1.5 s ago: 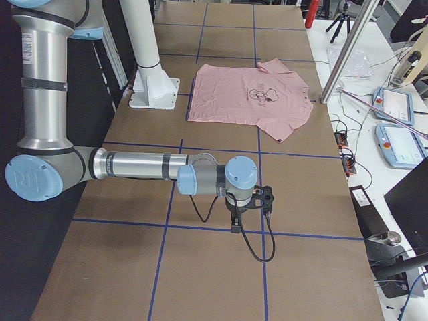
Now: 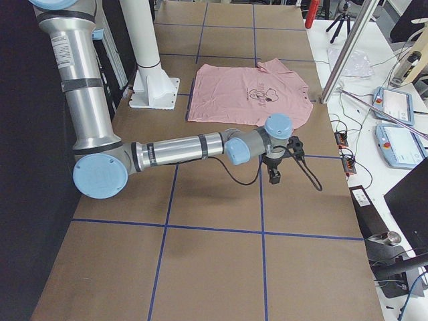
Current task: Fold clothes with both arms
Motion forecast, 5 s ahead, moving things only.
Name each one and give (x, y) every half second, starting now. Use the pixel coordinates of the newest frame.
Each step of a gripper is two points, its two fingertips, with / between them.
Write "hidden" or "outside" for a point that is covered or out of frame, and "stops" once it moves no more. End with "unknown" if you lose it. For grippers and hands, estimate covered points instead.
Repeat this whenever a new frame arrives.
robot's left gripper: outside (264, 6)/(258, 11) (272, 10)/(268, 15) (273, 15)/(270, 21) stops
robot's right gripper: (271, 157)/(277, 176) (286, 140)/(292, 158) (284, 131)/(288, 146) (280, 134)/(284, 148) (279, 133)/(282, 145) (278, 137)/(281, 143) (278, 138)/(280, 142) (280, 137)/(280, 137) (284, 114)/(284, 114) (284, 101)/(284, 101) (283, 100)/(283, 100)

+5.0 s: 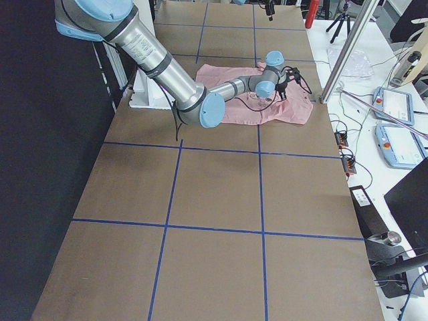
robot's left gripper: (272, 16)/(270, 22) (273, 17)/(270, 23) (271, 32)/(271, 38) (273, 47)/(273, 54) (274, 54)/(275, 61) (275, 57)/(275, 64) (275, 59)/(275, 64) (276, 62)/(276, 62) (275, 60)/(275, 60) (270, 73)/(270, 73) (274, 79)/(274, 79)
robot's right gripper: (283, 99)/(283, 100) (281, 95)/(283, 100) (275, 87)/(277, 100) (273, 95)/(274, 108) (275, 99)/(276, 113) (276, 99)/(277, 113) (276, 99)/(277, 113) (276, 99)/(277, 113) (275, 100)/(276, 114) stops

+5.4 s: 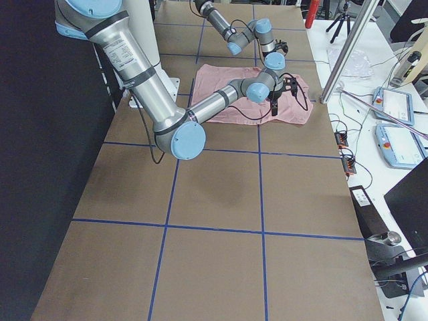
robot's left gripper: (273, 77)/(275, 81) (265, 68)/(268, 73) (245, 57)/(245, 64) (235, 50)/(235, 57) stops
robot's right gripper: (272, 101)/(273, 115) (261, 104)/(262, 119) (228, 109)/(226, 124) (201, 110)/(198, 123) (192, 112)/(189, 124) (194, 114)/(192, 126) (197, 113)/(194, 125) (196, 114)/(193, 125) (195, 117)/(193, 125) (194, 120)/(194, 121) (196, 118)/(196, 118)

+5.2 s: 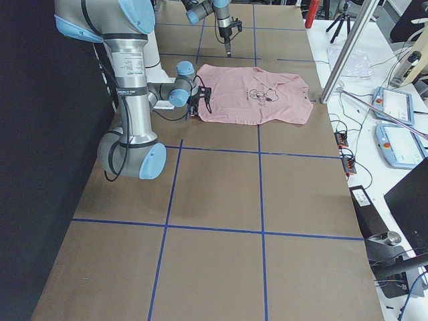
pink printed T-shirt: (251, 96) (252, 96) (252, 96) (253, 96) (253, 96) (253, 95) (253, 94) (248, 93) (239, 91) (236, 91) (246, 92)
robot's left gripper: (229, 52)/(229, 58) (209, 58)/(210, 65) (205, 62)/(205, 69) (204, 63)/(204, 70) (203, 66)/(204, 71) (203, 68)/(203, 69) (203, 65)/(203, 65) (195, 57)/(195, 57) (189, 52)/(189, 52) (195, 52)/(195, 52) (219, 51)/(219, 51)
robot's right gripper: (197, 116)/(197, 116) (200, 113)/(200, 113) (201, 112)/(201, 112) (202, 110)/(202, 110) (203, 110)/(203, 110) (203, 110)/(203, 110) (203, 108)/(203, 108) (191, 109)/(191, 109) (176, 103)/(176, 103) (195, 98)/(195, 98) (225, 96)/(225, 96)

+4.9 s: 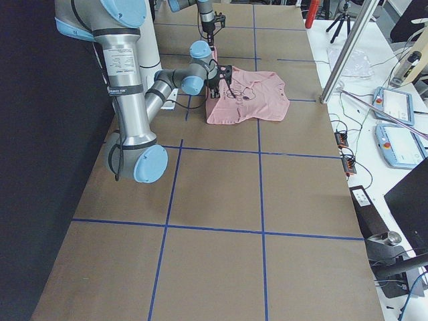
pink printed T-shirt: (245, 92) (250, 93) (254, 93) (257, 94) stops
robot's left gripper: (213, 51)/(213, 52) (241, 55)/(241, 55) (256, 57)/(256, 58) (262, 61)/(262, 61) (264, 62)/(264, 62) (266, 63)/(266, 63) (266, 61)/(266, 65) (263, 57)/(264, 64) (260, 56)/(262, 62) stops
robot's right gripper: (219, 97)/(219, 97) (246, 97)/(246, 97) (268, 104)/(268, 104) (280, 109)/(280, 109) (282, 111)/(282, 111) (281, 109)/(281, 110) (279, 105)/(278, 113) (267, 100)/(265, 114) (244, 104)/(242, 117) (233, 113)/(231, 125) (233, 116)/(231, 128)

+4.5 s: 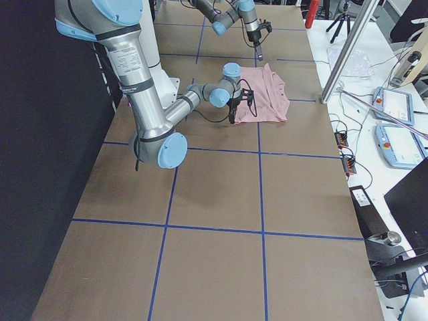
pink printed T-shirt: (258, 94) (258, 94) (258, 94) (252, 97) (241, 103) (230, 109) (222, 111) (215, 112) stops
robot's left gripper: (258, 56)/(260, 62) (257, 56)/(259, 62) (257, 56)/(259, 62) (257, 56)/(259, 62) (257, 56)/(259, 61) (257, 56)/(259, 61) (253, 57)/(255, 62) (240, 60)/(242, 66) (216, 72)/(221, 79) stops
robot's right gripper: (233, 112)/(231, 125) (233, 116)/(231, 128) (233, 118)/(232, 126) (232, 122)/(232, 122) (229, 118)/(229, 119) (191, 118)/(191, 118) (164, 110)/(163, 114) (178, 92)/(174, 104) (198, 80)/(193, 93) (201, 76)/(196, 90) (201, 76)/(197, 90)

